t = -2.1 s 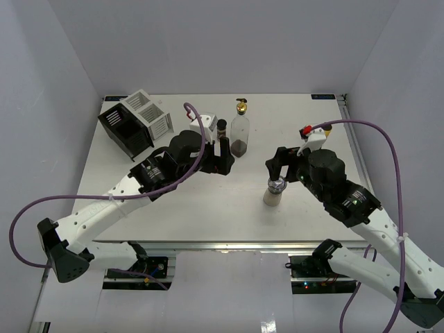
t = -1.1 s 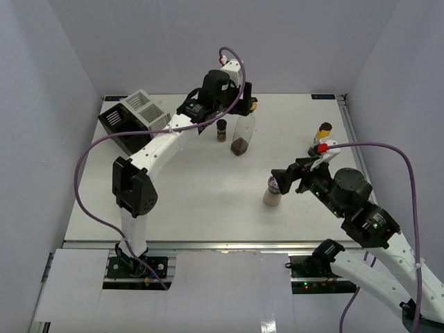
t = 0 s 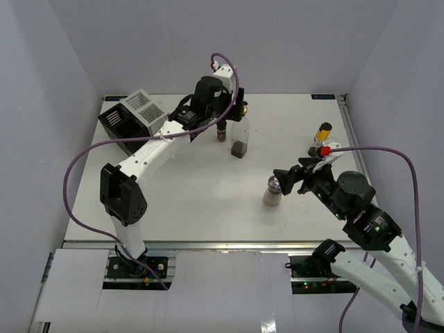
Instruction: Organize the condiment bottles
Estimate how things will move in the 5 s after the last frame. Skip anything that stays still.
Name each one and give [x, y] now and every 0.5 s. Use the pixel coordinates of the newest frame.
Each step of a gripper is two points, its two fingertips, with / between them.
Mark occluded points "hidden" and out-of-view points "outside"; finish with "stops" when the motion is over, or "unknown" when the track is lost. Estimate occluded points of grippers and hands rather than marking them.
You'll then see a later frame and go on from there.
clear glass bottle with gold spout: [241, 131] [240, 133] [239, 132] [239, 131] [239, 131] [239, 131] [238, 131] [237, 130] [228, 122] [198, 111] [167, 89]
robot's left gripper: [222, 104]/[243, 110] [219, 108]/[241, 114] [219, 109]/[240, 115] [218, 109]/[240, 115] [223, 110]/[243, 116] [229, 108]/[248, 115] [240, 111]/[249, 114] [236, 110]/[246, 112] [226, 103]/[237, 105] [195, 90]/[206, 91] [136, 54]/[148, 52]

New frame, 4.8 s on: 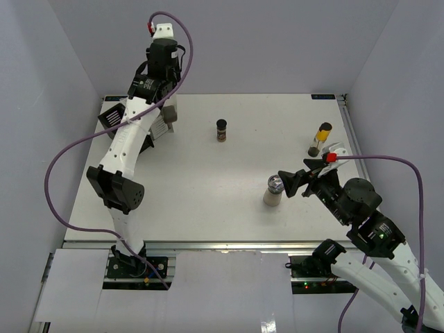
clear glass bottle with gold spout: [167, 89] hidden [132, 75] [132, 76] [131, 78] [131, 80] [133, 87] [134, 90] stops
robot's left gripper: [160, 71]/[172, 70] [116, 44]/[127, 41] [115, 52]/[125, 49] [117, 54]/[127, 51] [116, 56]/[126, 52] [116, 60]/[126, 57] [118, 64]/[128, 60] [122, 75]/[131, 72] [115, 82]/[135, 75] [111, 88]/[133, 80] [112, 143]/[134, 133]
robot's right gripper: [279, 170]/[304, 160] [274, 174]/[297, 162] [269, 174]/[292, 163] [269, 174]/[292, 162] [268, 173]/[291, 162] [267, 174]/[290, 163] [266, 174]/[289, 163] [266, 174]/[289, 163] [267, 174]/[289, 163] stops

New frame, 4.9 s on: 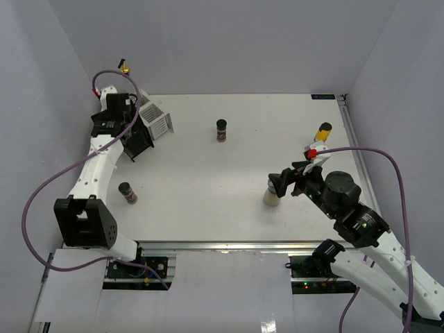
tan spice jar with black cap: [128, 193] [128, 193] [128, 193] [128, 193] [127, 194] [122, 165] [113, 99] [117, 98] [114, 102] stops
robot's left gripper: [112, 135]/[134, 126] [112, 173]/[132, 160] [118, 189]/[134, 177] [118, 199]/[132, 186] [119, 197]/[130, 187] [119, 185]/[128, 177] [103, 95]/[114, 87] [108, 95]/[118, 89] [106, 103]/[115, 98] stops

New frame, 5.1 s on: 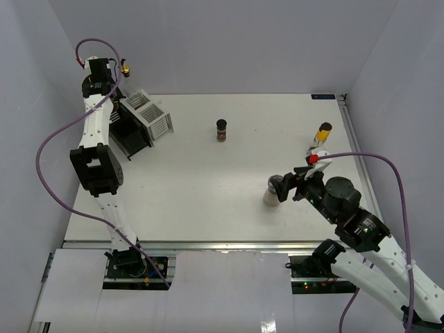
tan spice jar with black cap: [112, 104] [113, 110] [116, 115] hidden hidden [121, 121] [121, 121] [121, 121] [122, 121] hidden [122, 121]
robot's left gripper: [105, 102]/[115, 97] [107, 106]/[117, 100] [112, 114]/[121, 110] [106, 112]/[124, 103] [104, 113]/[122, 103] [105, 126]/[105, 126] [114, 133]/[114, 133] [116, 131]/[116, 131] [117, 131]/[117, 131] [124, 126]/[137, 117] [186, 105]/[204, 105]

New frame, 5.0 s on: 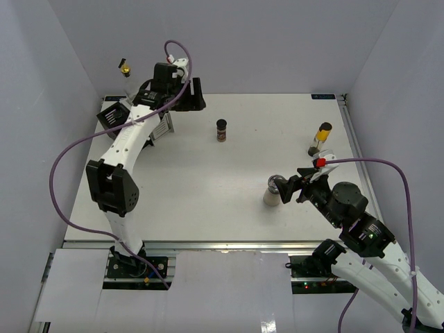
brown spice jar with black cap: [221, 130] [221, 130] [221, 130] [221, 130] [221, 130] [221, 130] [217, 132] [200, 131] [152, 99] [105, 92] [106, 97]
robot's left gripper: [186, 105]/[204, 105] [206, 118]/[223, 120] [212, 124]/[228, 127] [213, 123]/[229, 126] [214, 124]/[228, 127] [217, 123]/[227, 125] [215, 124]/[224, 125] [202, 126]/[212, 128] [143, 91]/[154, 88] [96, 85]/[107, 79] [93, 90]/[103, 84]

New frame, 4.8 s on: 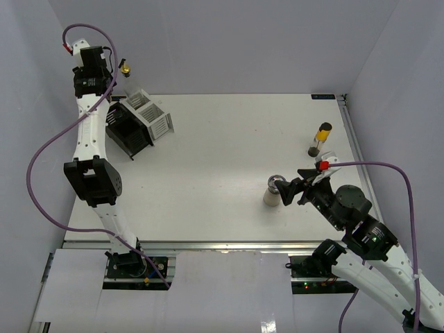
brown spice jar with black cap: [104, 94] [108, 101] [111, 108] hidden hidden hidden hidden [113, 122] stops
robot's left gripper: [94, 88]/[104, 82] [95, 95]/[105, 89] [97, 102]/[107, 97] [101, 107]/[111, 102] [101, 111]/[111, 106] [101, 120]/[116, 111] [104, 105]/[123, 95] [211, 151]/[229, 155] [259, 165]/[278, 178] [274, 174]/[292, 190] [268, 175]/[287, 190]
robot's right gripper: [276, 180]/[298, 170] [274, 181]/[296, 171] [274, 182]/[295, 171] [274, 181]/[296, 171] [274, 182]/[296, 171] [275, 181]/[297, 171] [271, 183]/[293, 173] [277, 180]/[302, 176] [311, 163]/[338, 169] [322, 164]/[347, 171] [323, 165]/[349, 171]

